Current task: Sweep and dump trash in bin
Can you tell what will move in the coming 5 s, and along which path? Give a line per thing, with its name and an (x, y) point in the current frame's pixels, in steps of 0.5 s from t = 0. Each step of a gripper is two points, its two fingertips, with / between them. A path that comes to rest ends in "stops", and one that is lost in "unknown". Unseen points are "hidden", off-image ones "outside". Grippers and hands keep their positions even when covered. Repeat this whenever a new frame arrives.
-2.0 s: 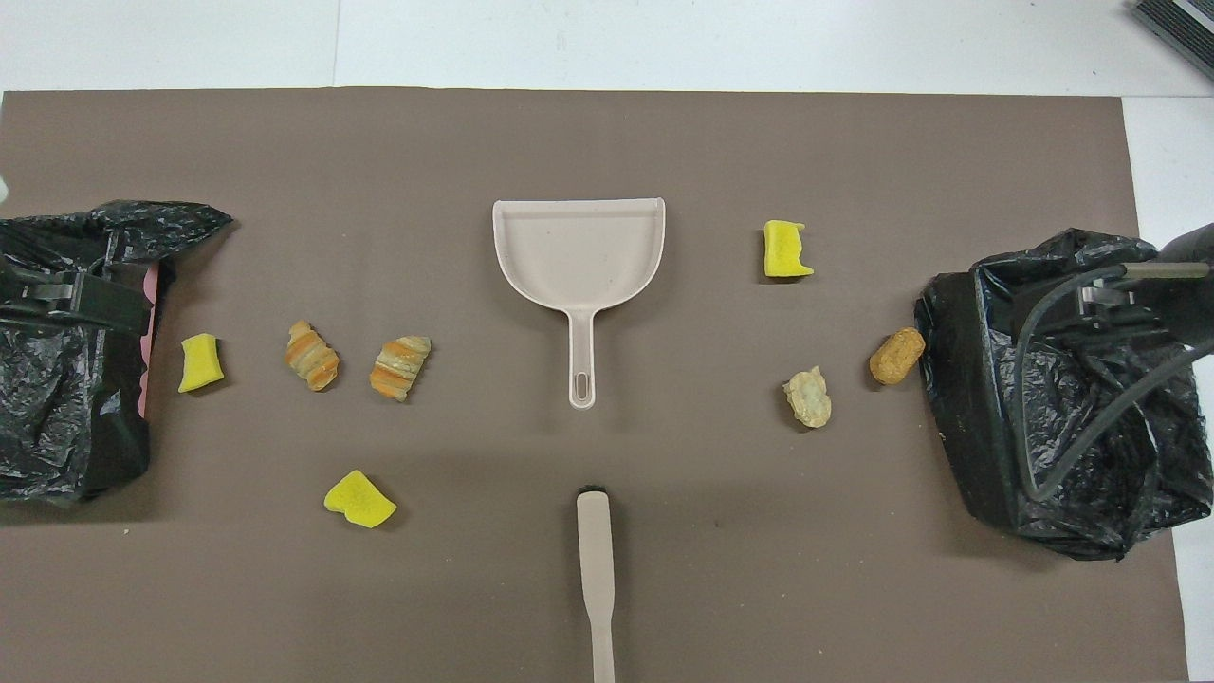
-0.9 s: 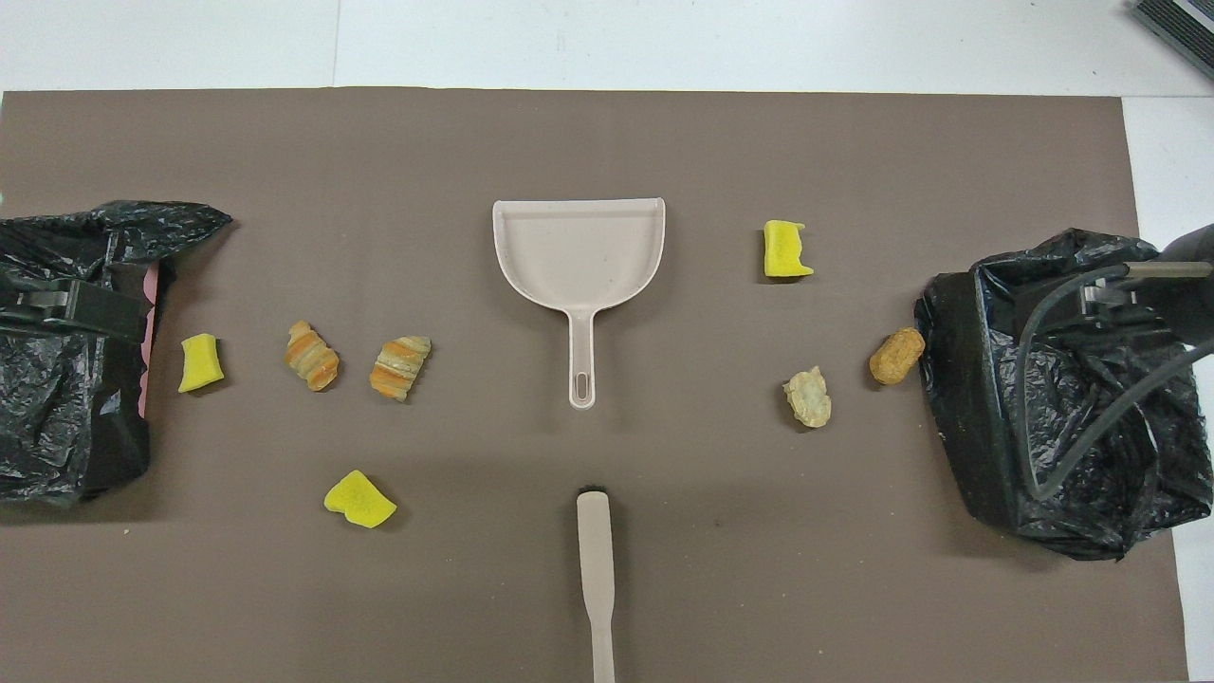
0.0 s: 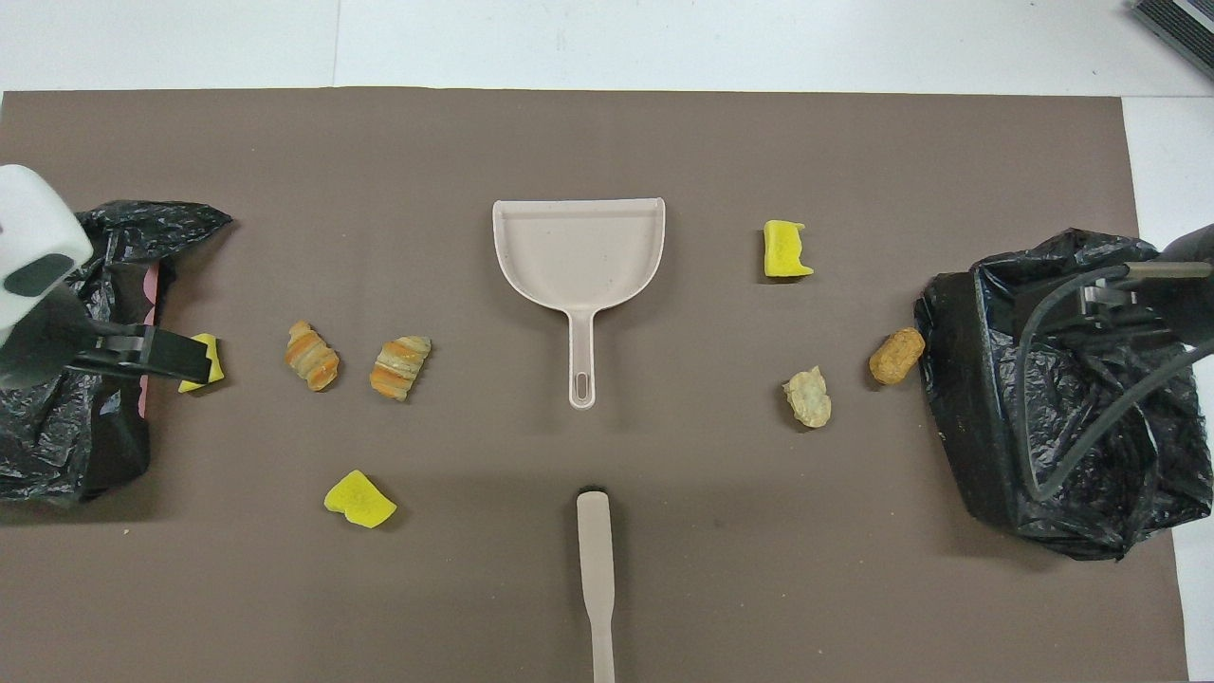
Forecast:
beige dustpan: (579, 268) (579, 268) (579, 268) (579, 268) (579, 268) (579, 268) (579, 268) (581, 263) (587, 251) (591, 240) (595, 250)
beige hand brush: (598, 598) (598, 598) (598, 598) (598, 598) (598, 598) (598, 598) (602, 598) (602, 596) (584, 592) (562, 573) (489, 506)
robot's left gripper: (405, 430)/(311, 418) (511, 526)/(421, 512) (607, 632)/(527, 620) (630, 674)/(556, 661) (642, 670)/(571, 660) (648, 665)/(577, 655) (629, 659)/(597, 654) (602, 636)/(582, 635) (592, 634)/(571, 634) (568, 618)/(548, 619) (506, 532)/(485, 536)
robot's right gripper: (1048, 312)/(942, 305) (891, 236)/(796, 232) (793, 249)/(705, 240) (692, 278)/(610, 271) (629, 331)/(552, 330) (614, 381)/(544, 385) (615, 382)/(558, 384) (599, 382)/(573, 383) (602, 374)/(577, 375) (660, 354)/(634, 363) (704, 337)/(686, 358)

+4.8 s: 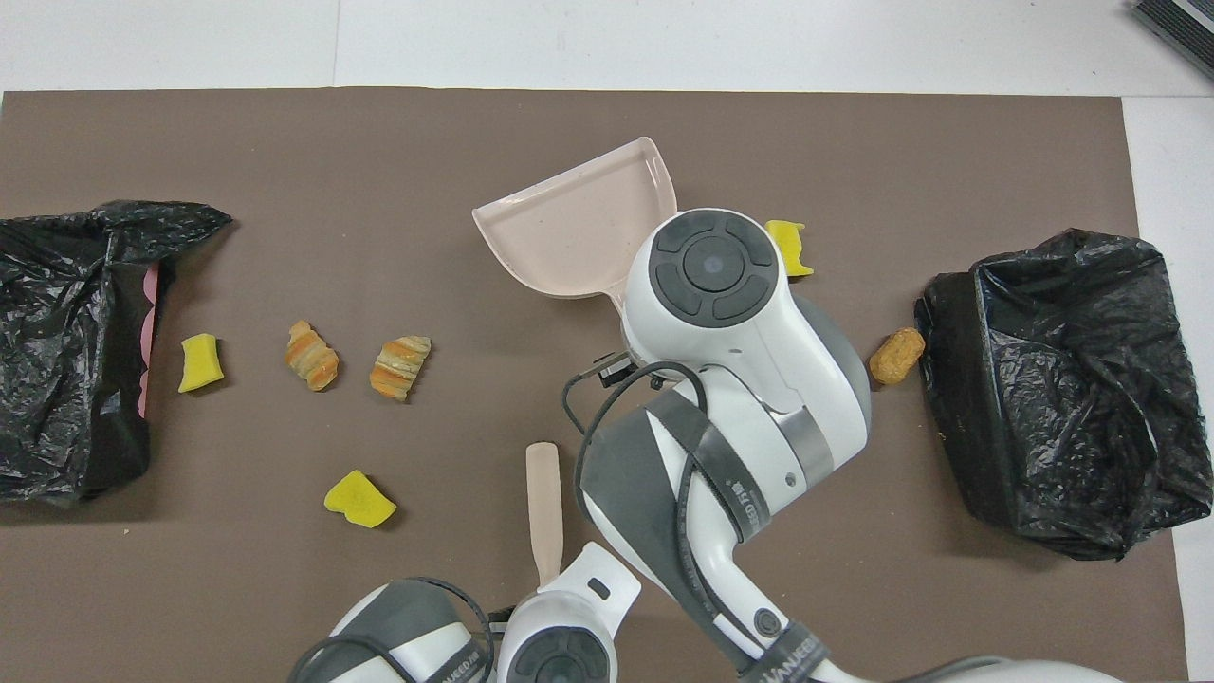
beige dustpan: (592, 233) (600, 270) (605, 302) (604, 328) (603, 345) (610, 349) stops
beige hand brush: (546, 552) (418, 448) (307, 394) (224, 421) (170, 439) (265, 412) (264, 394) (210, 393) (229, 405) (382, 423) (471, 406)
small yellow sponge piece: (199, 362) hidden hidden hidden (199, 362) hidden (305, 340) (305, 340) (305, 340) (423, 341) (513, 322)
striped croissant piece: (311, 355) hidden hidden hidden (312, 355) (344, 353) (358, 353) (358, 353) (358, 353) (441, 383) (516, 385)
striped croissant piece: (398, 366) (398, 366) (398, 366) (398, 366) (399, 366) (405, 367) (408, 368) (408, 368) (408, 368) (477, 407) hidden
robot's left gripper: (542, 571)/(521, 574) (443, 467)/(422, 472) (307, 437)/(283, 443) (199, 481)/(174, 487) (206, 486)/(181, 489) (319, 475)/(297, 475) (293, 445)/(269, 448) (203, 452)/(180, 454) (285, 458)/(264, 459) (396, 471)/(376, 471) (523, 471)/(503, 474)
robot's right gripper: (682, 350)/(660, 366) (742, 313)/(729, 337) (754, 308)/(751, 335) (745, 323)/(745, 350) (738, 329)/(739, 355) (744, 329)/(744, 354) stops

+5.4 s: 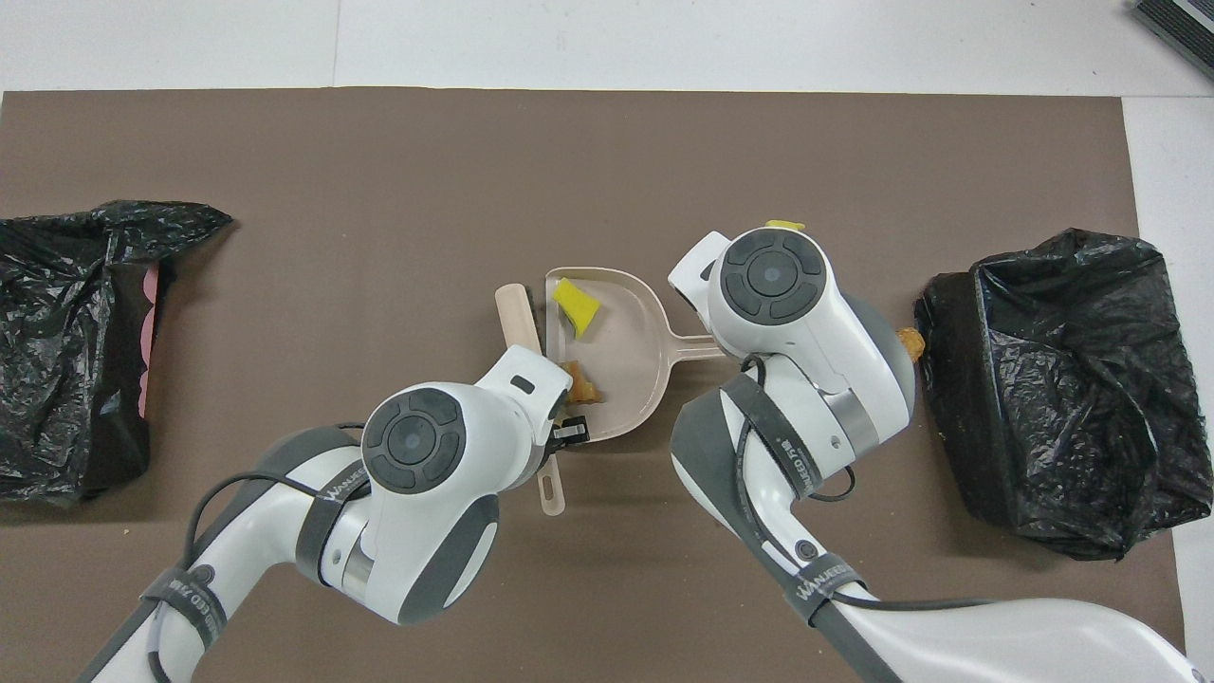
beige dustpan: (615, 353) (616, 353) (622, 371) (618, 378) (618, 378) (618, 378) (618, 378) (621, 375) (632, 355) (649, 312) (726, 301)
beige hand brush: (529, 391) (522, 383) (404, 509) (369, 565) (411, 498) (487, 438) (557, 421) (555, 402) (514, 403) (492, 428) (523, 503)
small yellow sponge piece: (575, 305) (580, 304) (579, 323) (577, 329) (577, 330) (577, 330) (589, 324) (608, 317) (621, 298) (646, 255) (722, 239)
wedge-shaped yellow sponge piece: hidden hidden hidden (365, 487) (406, 425) (486, 361) (566, 350) (577, 341) (570, 321) (590, 275) (666, 257)
striped croissant piece: (569, 383) (575, 383) (575, 398) (575, 402) (575, 402) (581, 399) (614, 379) (626, 364) (636, 347) (653, 308) (725, 298)
striped croissant piece: hidden hidden (541, 436) (541, 438) (541, 439) (554, 438) (606, 426) (615, 416) (613, 397) (625, 358) (697, 351)
robot's left gripper: (568, 415)/(549, 421) (521, 469)/(502, 481) (440, 562)/(420, 578) (412, 607)/(394, 623) (462, 520)/(446, 534) (529, 473)/(512, 483) (606, 450)/(587, 457) (594, 447)/(575, 454) (538, 441)/(518, 450) (516, 470)/(495, 477) (551, 569)/(530, 570)
robot's right gripper: (748, 331)/(749, 356) (754, 329)/(756, 353) (748, 332)/(752, 356) (747, 337)/(751, 361) (746, 337)/(750, 362) (746, 338)/(750, 362) (746, 338)/(750, 362) (748, 337)/(752, 361) (765, 331)/(767, 355) (789, 301)/(789, 326) (883, 292)/(881, 320)

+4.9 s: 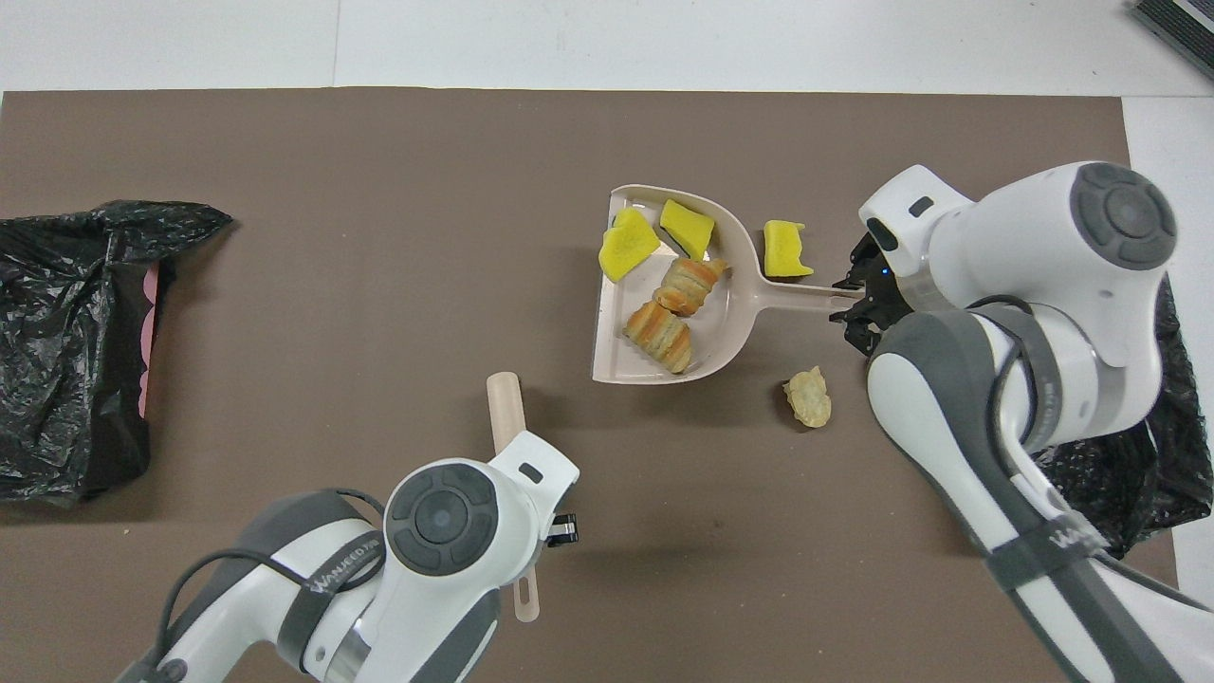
beige dustpan: (687, 286) (819, 336) (974, 399) (1125, 443) (1157, 457) (1170, 457) (1172, 442) (1172, 434) (1172, 432) (1184, 442) (1203, 458)
beige hand brush: (514, 488) (545, 541) stops
small yellow sponge piece: (687, 228) (807, 266) (953, 325) (1104, 366) (1135, 389) (1151, 389) (1155, 374) (1149, 366) (1128, 365) (1133, 374) (1142, 390)
wedge-shaped yellow sponge piece: (628, 243) (755, 291) (920, 362) (1076, 409) (1106, 429) (1121, 429) (1124, 414) (1108, 404) (1066, 400) (1045, 401) (1047, 404)
striped croissant piece: (689, 285) (812, 329) (966, 387) (1123, 430) (1160, 446) (1178, 444) (1180, 430) (1164, 423) (1123, 424) (1103, 428) (1098, 433)
striped croissant piece: (658, 336) (789, 387) (947, 450) (1095, 492) (1137, 508) (1157, 505) (1157, 489) (1138, 481) (1095, 479) (1072, 484) (1073, 491)
robot's left gripper: (538, 544)/(517, 547) (565, 589)/(539, 592) (556, 522)/(483, 542) (482, 414)/(408, 443) (348, 350)/(265, 368) (252, 340)/(163, 342) (164, 316)/(64, 316) stops
robot's right gripper: (847, 288)/(845, 315) (984, 329)/(984, 358) (1158, 381)/(1160, 411) outside outside outside outside outside outside outside outside

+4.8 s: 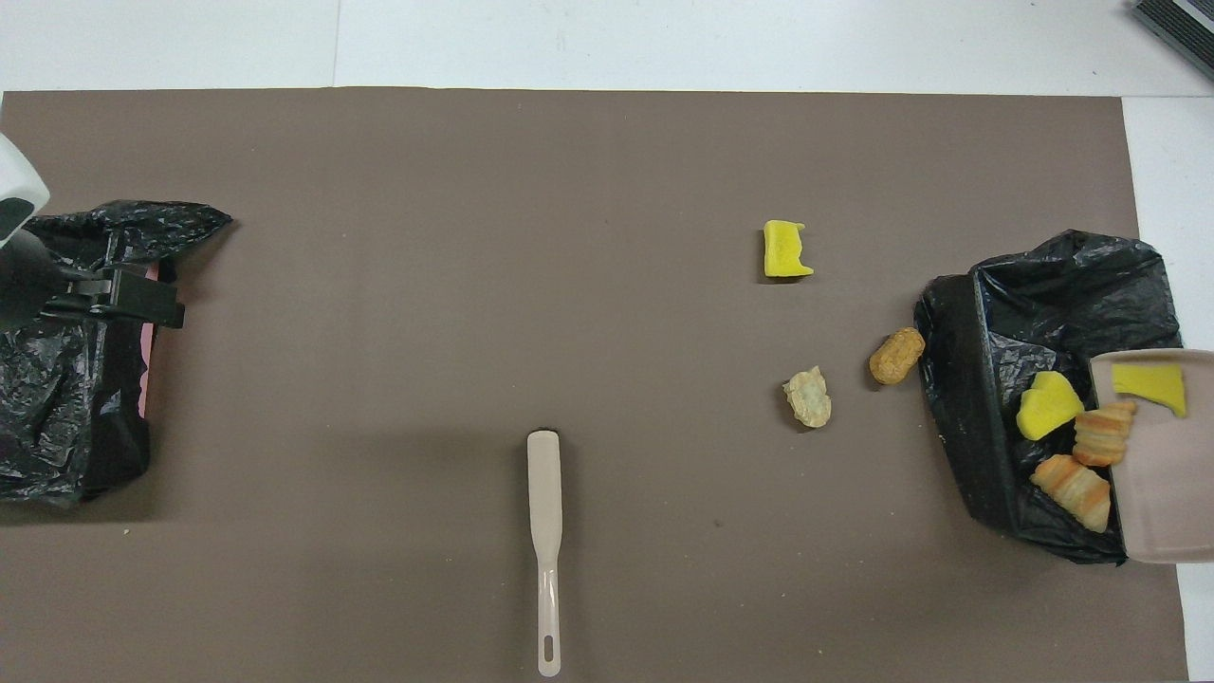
beige dustpan: (1199, 455) (1207, 462) (1212, 467) (1212, 466) (1209, 451) (1155, 416) (971, 305) (844, 199) (722, 186) (574, 195) (559, 216)
small yellow sponge piece: (1151, 385) (1130, 397) (1109, 406) (1094, 410) (1100, 417) hidden (1100, 417) hidden hidden (1100, 417) (1100, 417)
striped croissant piece: (1104, 433) (1090, 434) (1079, 434) (1076, 434) (1068, 433) (1068, 433) (1068, 433) hidden hidden (1068, 433) (1068, 433)
robot's right gripper: outside outside outside outside outside outside (1103, 357)/(1078, 384) (911, 305)/(883, 322) (715, 294)/(687, 302) (592, 316)/(566, 319) (565, 329)/(540, 330)

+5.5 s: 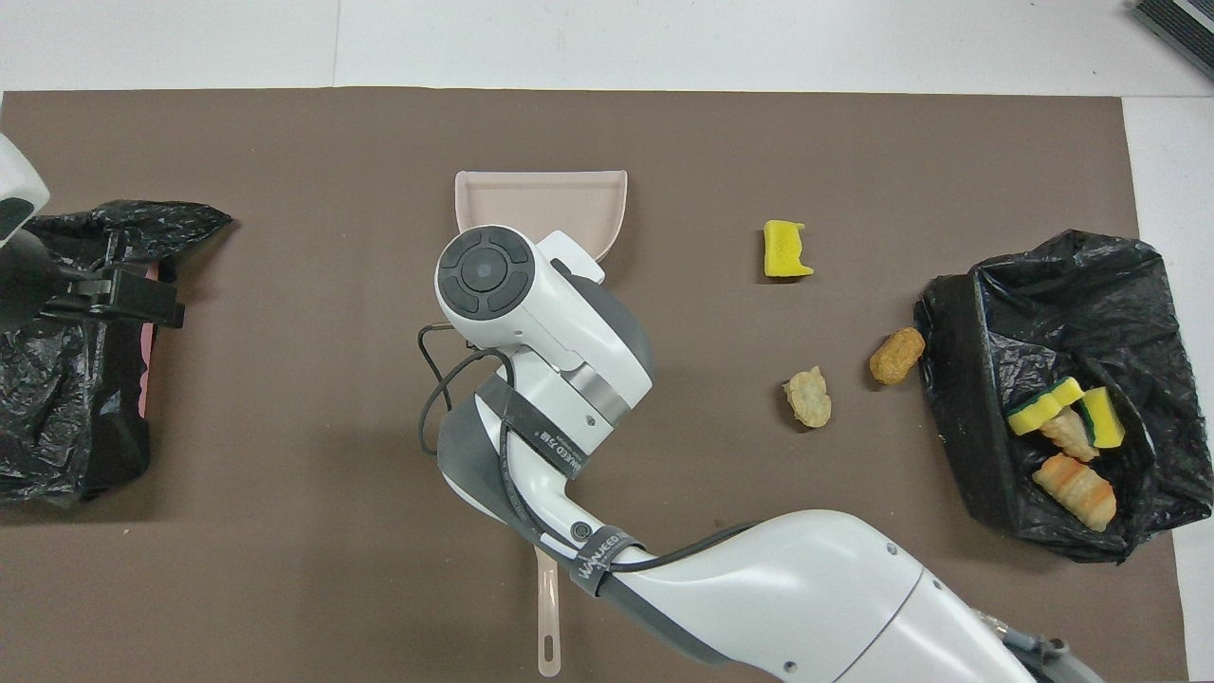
beige dustpan: (541, 239) (537, 241) (537, 241) (537, 241) (537, 241) (537, 241) (537, 241) (537, 241) (535, 240) (525, 233) (505, 228)
robot's left gripper: (169, 313)/(69, 313) (169, 313)/(69, 313) (169, 313)/(69, 313) (189, 314)/(89, 310) (327, 282)/(233, 277) (464, 276)/(385, 274) (540, 312)/(468, 306) (566, 334)/(498, 330) (548, 328)/(509, 326) (522, 320)/(499, 318) (460, 323)/(437, 315)
robot's right gripper: (547, 347)/(523, 347) (551, 347)/(518, 346) (560, 342)/(498, 341) (595, 435)/(519, 435) (612, 596)/(540, 600) (605, 644)/(538, 650) (580, 641)/(524, 648) (580, 642)/(530, 648) (578, 640)/(535, 646) (560, 639)/(539, 641) (583, 651)/(561, 648)

